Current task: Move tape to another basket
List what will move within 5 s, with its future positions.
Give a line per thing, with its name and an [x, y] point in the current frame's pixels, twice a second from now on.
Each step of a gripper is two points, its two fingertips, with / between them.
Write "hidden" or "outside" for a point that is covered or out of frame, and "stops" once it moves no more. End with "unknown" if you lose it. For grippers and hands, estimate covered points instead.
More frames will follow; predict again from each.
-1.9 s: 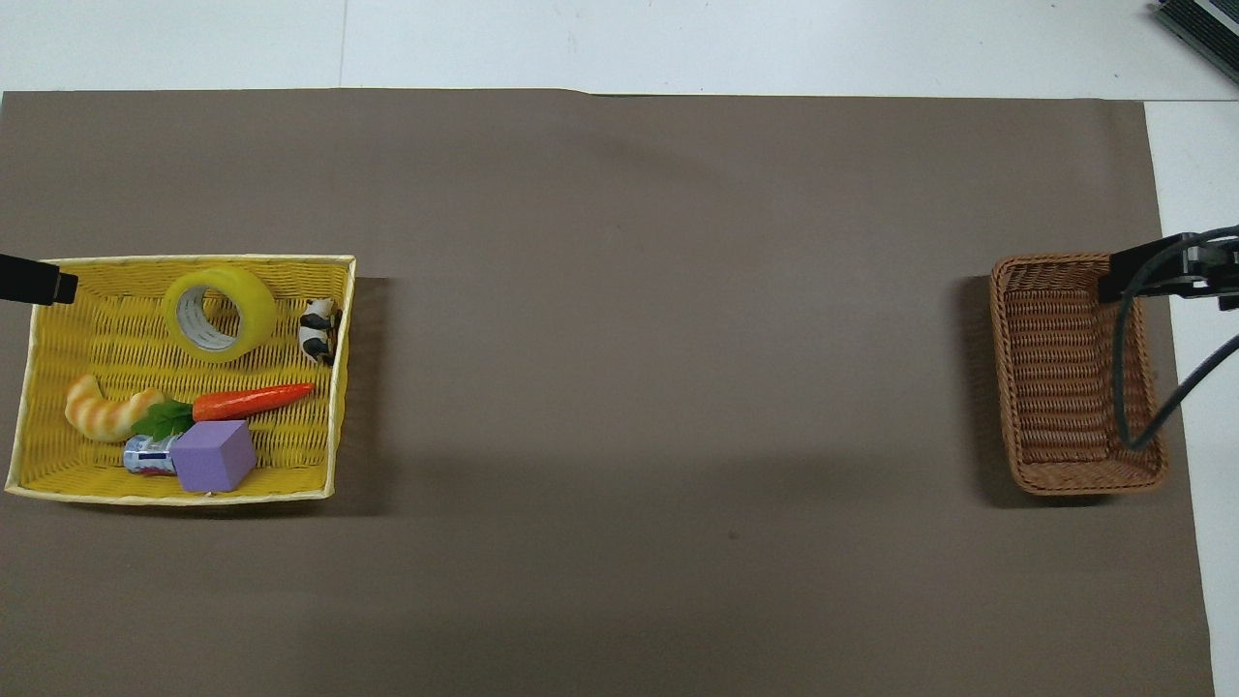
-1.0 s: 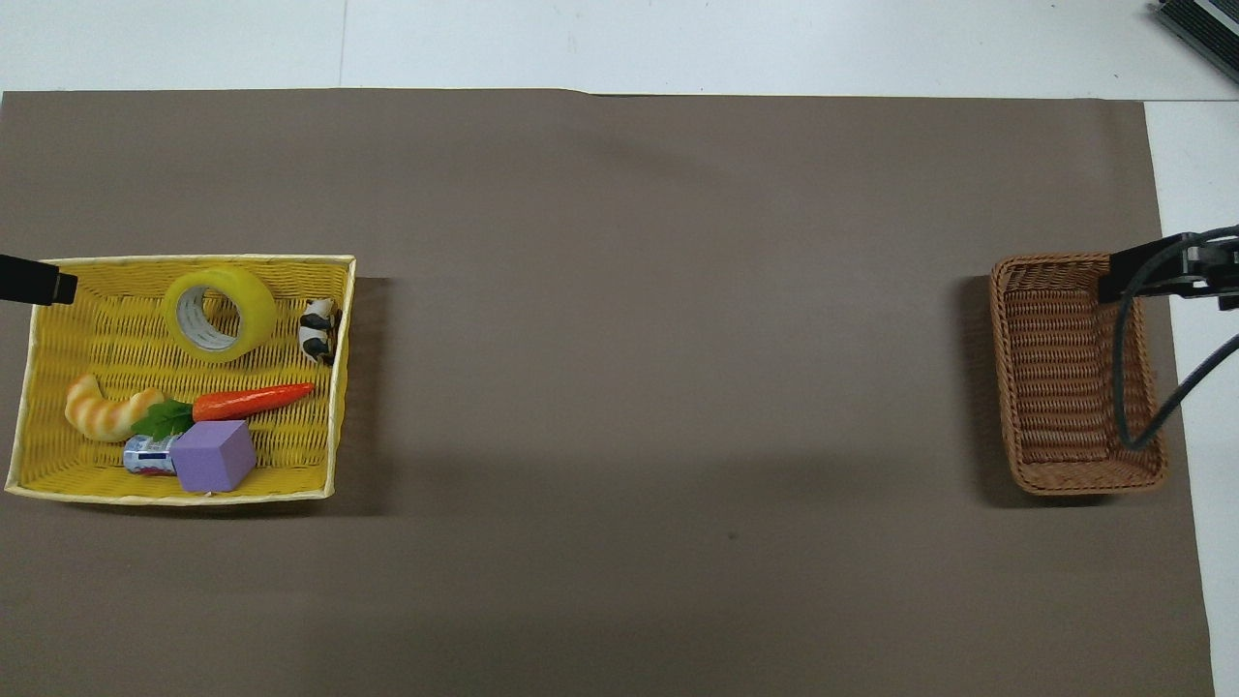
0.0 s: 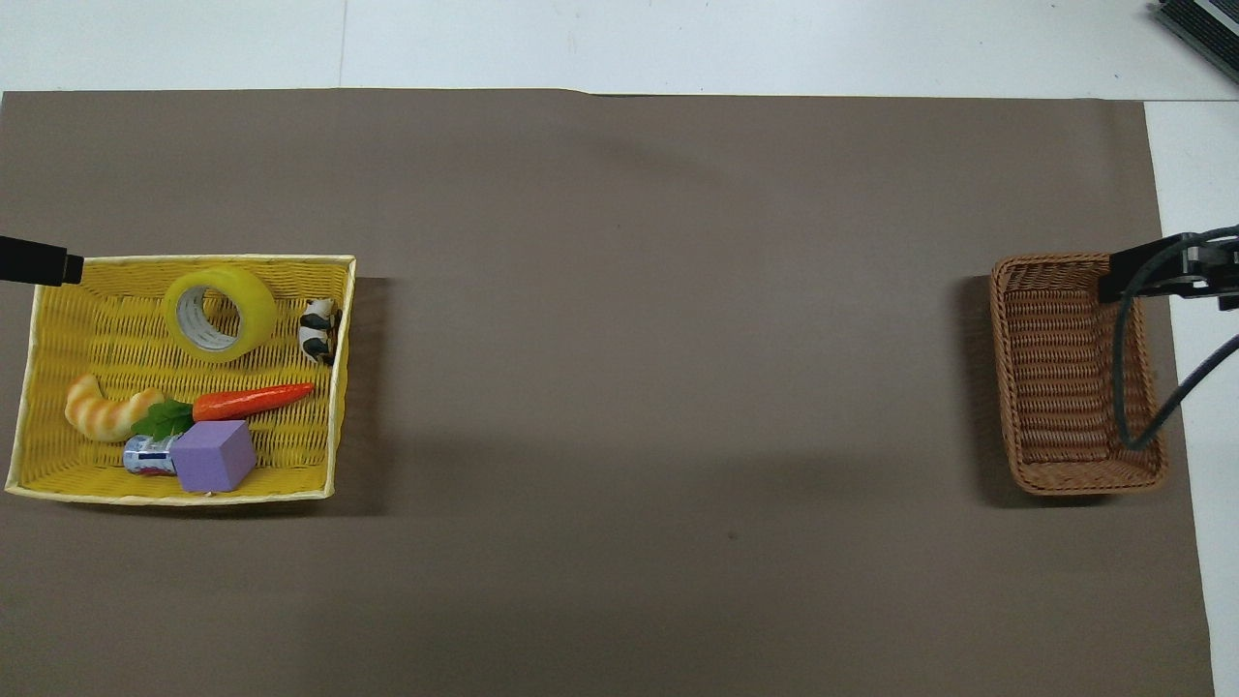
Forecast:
yellow tape roll: [219, 314] [219, 314] [219, 314] [220, 313] [219, 306] [241, 298] [384, 307] [506, 318] [575, 313] [615, 306] [626, 297]
robot's left gripper: [65, 266]/outside [82, 282]/outside [168, 297]/[90, 279] [205, 312]/[143, 297] [181, 299]/[164, 295] [192, 290]/[174, 286] [356, 302]/[339, 301] [487, 327]/[471, 328] [558, 327]/[542, 331] [587, 314]/[571, 318] [591, 303]/[576, 308]
robot's right gripper: [1224, 296]/[1110, 289] [1224, 296]/[1110, 289] [1224, 296]/[1110, 289] [1219, 295]/[1105, 289] [1140, 303]/[1040, 294] [985, 307]/[899, 305] [870, 315]/[801, 306] [748, 306]/[681, 299] [697, 310]/[629, 308] [690, 305]/[626, 305] [676, 288]/[636, 287]

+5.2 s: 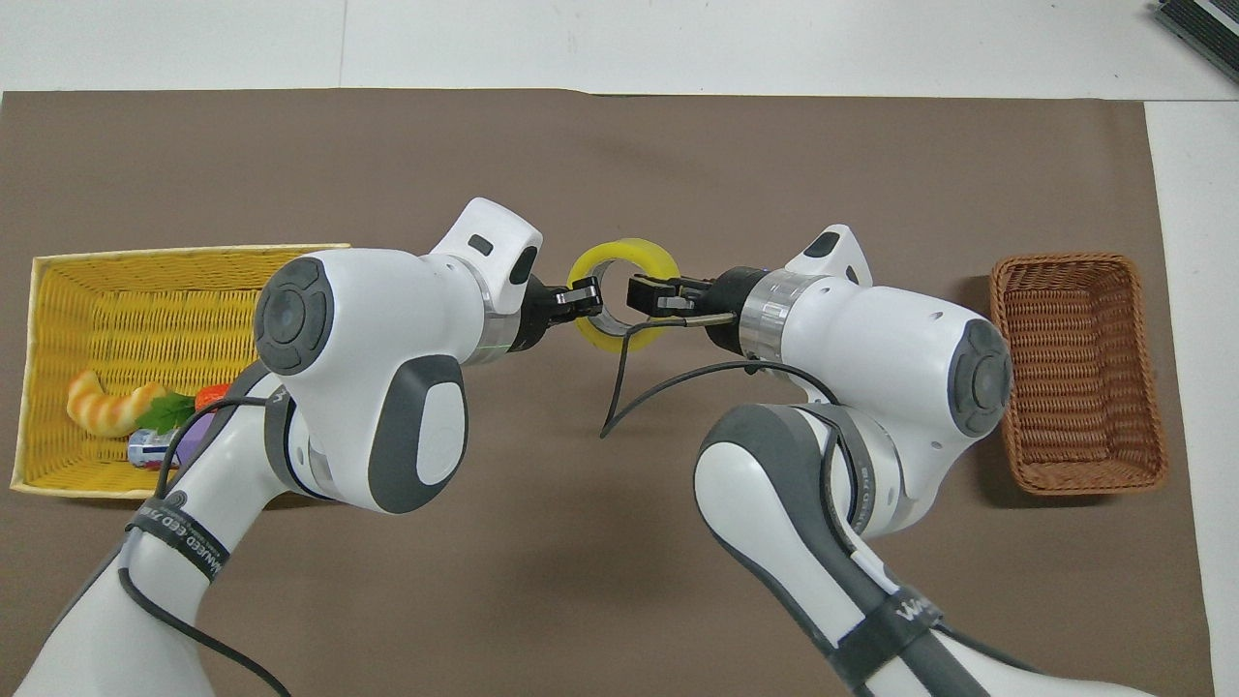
yellow tape roll: [627, 294] [630, 280] [621, 291] [621, 295] [621, 298] [621, 302] [659, 307] [761, 315] [879, 336] [1026, 367] [1083, 398]
robot's left gripper: [593, 301]/[577, 306] [622, 286]/[556, 309] [585, 299]/[511, 315] [554, 308]/[478, 319] [481, 305]/[397, 313] [362, 279]/[269, 272] [237, 258]/[137, 236] [211, 267]/[108, 245] [205, 274]/[102, 252] [191, 272]/[88, 253] [193, 273]/[89, 253]
robot's right gripper: [678, 285]/[638, 284] [674, 283]/[654, 281] [666, 299]/[645, 299] [665, 303]/[645, 303] [665, 303]/[645, 303] [665, 303]/[645, 303] [664, 309]/[643, 309] [809, 312]/[789, 310] [924, 329]/[902, 328] [1064, 363]/[1043, 363] [1132, 401]/[1109, 404]

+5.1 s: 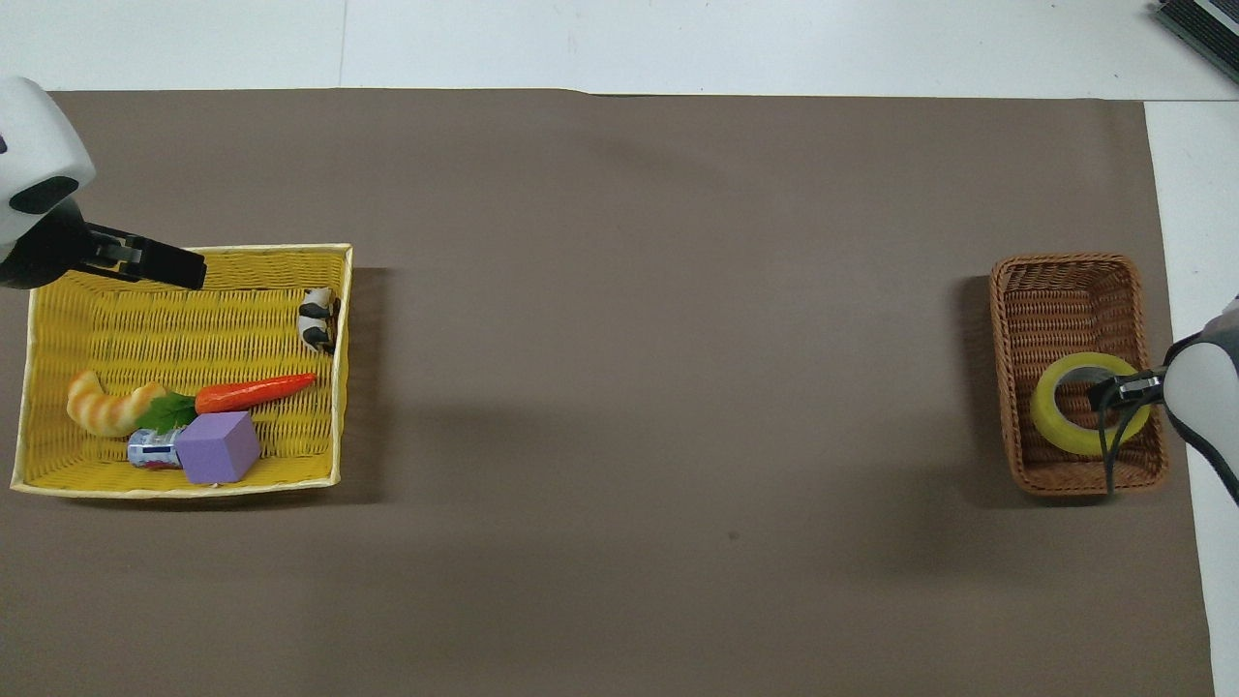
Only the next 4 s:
robot's right gripper: [1134, 400]/[1103, 404] [1180, 371]/[1106, 383] [1186, 301]/[1099, 308] [1165, 273]/[1065, 277] [1185, 269]/[1077, 273] [1181, 292]/[1075, 295] [1186, 298]/[1079, 300] [1187, 314]/[1080, 316] unknown

